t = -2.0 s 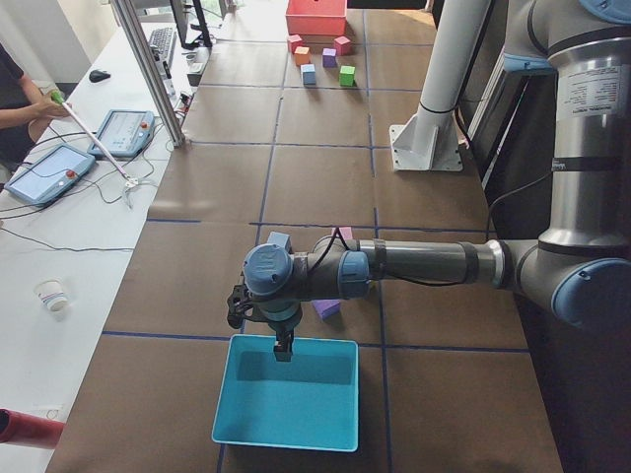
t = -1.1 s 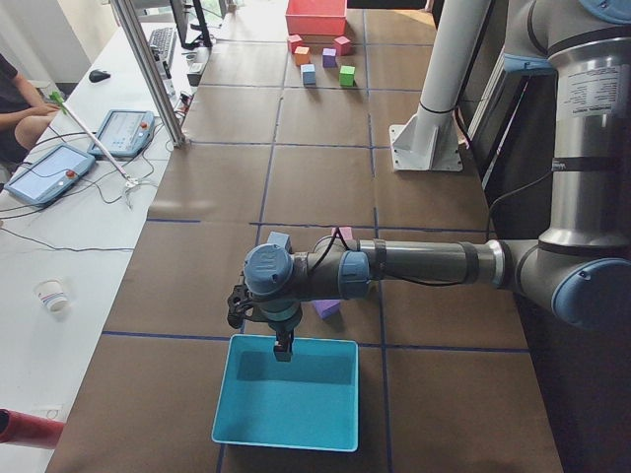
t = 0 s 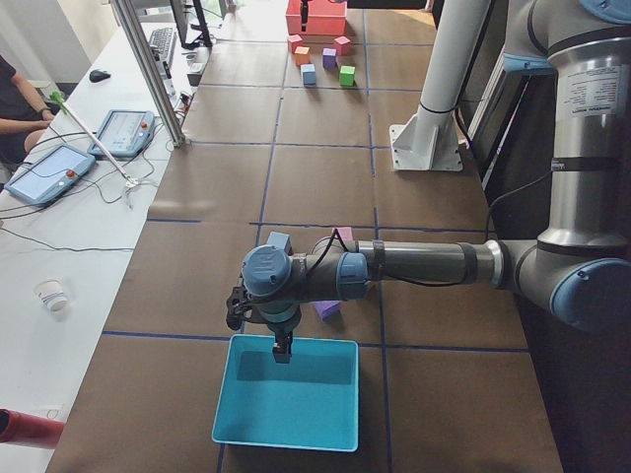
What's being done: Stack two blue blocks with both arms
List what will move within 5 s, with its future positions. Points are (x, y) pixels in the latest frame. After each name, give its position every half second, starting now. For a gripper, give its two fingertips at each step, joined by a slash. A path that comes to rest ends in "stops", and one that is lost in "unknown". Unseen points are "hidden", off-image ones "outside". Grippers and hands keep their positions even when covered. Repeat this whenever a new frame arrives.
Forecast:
light blue block: (308, 75) (308, 75) (308, 75) (308, 75) (306, 75) (301, 77) (296, 79) (296, 99) (297, 125) (299, 137) (300, 139)
robot's right gripper: (304, 32)/(303, 24) (309, 56)/(307, 48) (309, 69)/(307, 60) (311, 77)/(309, 67) (312, 78)/(309, 71) (306, 68)/(305, 62) (299, 77)/(297, 70) (296, 119)/(297, 111) (299, 140)/(300, 131) (302, 143)/(303, 134) (304, 144)/(305, 134)

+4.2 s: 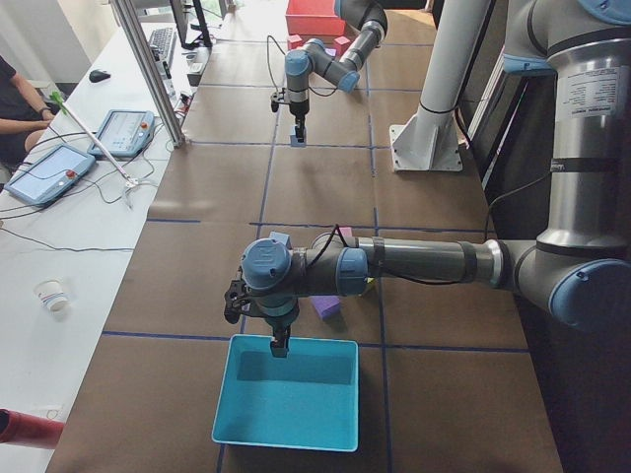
robot's left gripper: (285, 349)/(290, 313) (285, 349)/(290, 312) (285, 348)/(290, 312) (283, 346)/(289, 310) (278, 332)/(285, 296) (274, 276)/(285, 245) (279, 227)/(289, 202) (272, 246)/(279, 222) (274, 253)/(281, 231) (276, 255)/(284, 233) (278, 251)/(283, 237)
robot's right gripper: (301, 142)/(302, 133) (303, 143)/(304, 134) (304, 144)/(305, 132) (298, 139)/(300, 124) (295, 108)/(298, 95) (281, 65)/(284, 53) (276, 24)/(275, 14) (287, 6)/outside (292, 2)/outside stops

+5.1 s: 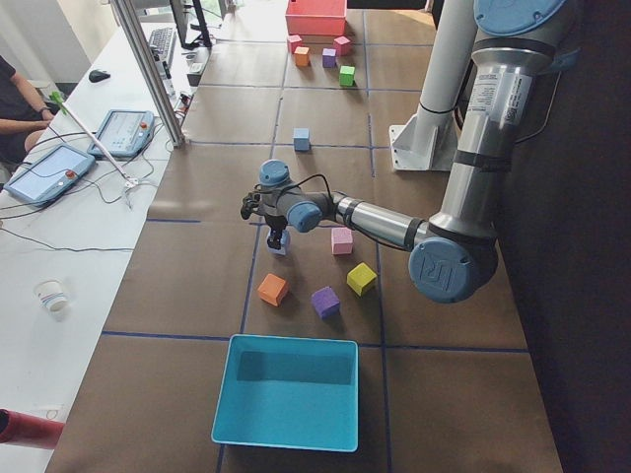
light blue block: (279, 241) (280, 197) (284, 155) (295, 122) (296, 118) (297, 121) (299, 124) stops
robot's left gripper: (278, 249)/(283, 236) (279, 210)/(283, 198) (286, 155)/(288, 145) (296, 125)/(297, 115) (296, 123)/(296, 114) (299, 128)/(300, 120) (300, 130)/(301, 121) (300, 132)/(301, 122) (299, 132)/(300, 117) (298, 120)/(299, 104) (290, 134)/(292, 117)
robot's right gripper: (294, 2)/outside (298, 1)/outside (309, 1)/outside (318, 4)/outside (322, 6)/(320, 0) stops

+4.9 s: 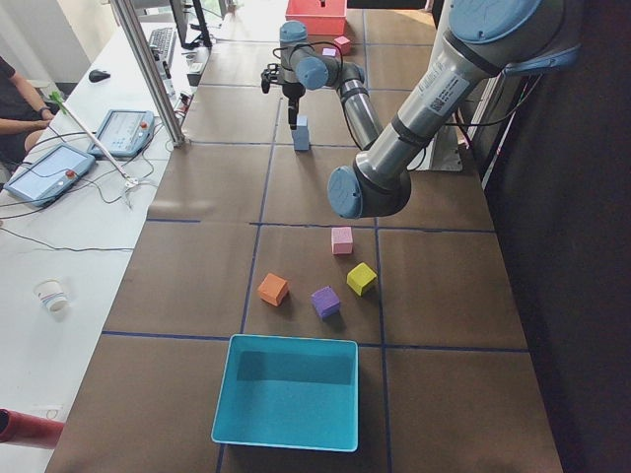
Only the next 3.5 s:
robot's left gripper: (292, 131)/(294, 113) (270, 164)/(276, 145) (249, 224)/(260, 201) (242, 310)/(255, 278) (257, 361)/(268, 324) (269, 366)/(277, 329) stops
robot's right gripper: (323, 7)/(322, 1) (319, 1)/outside stops

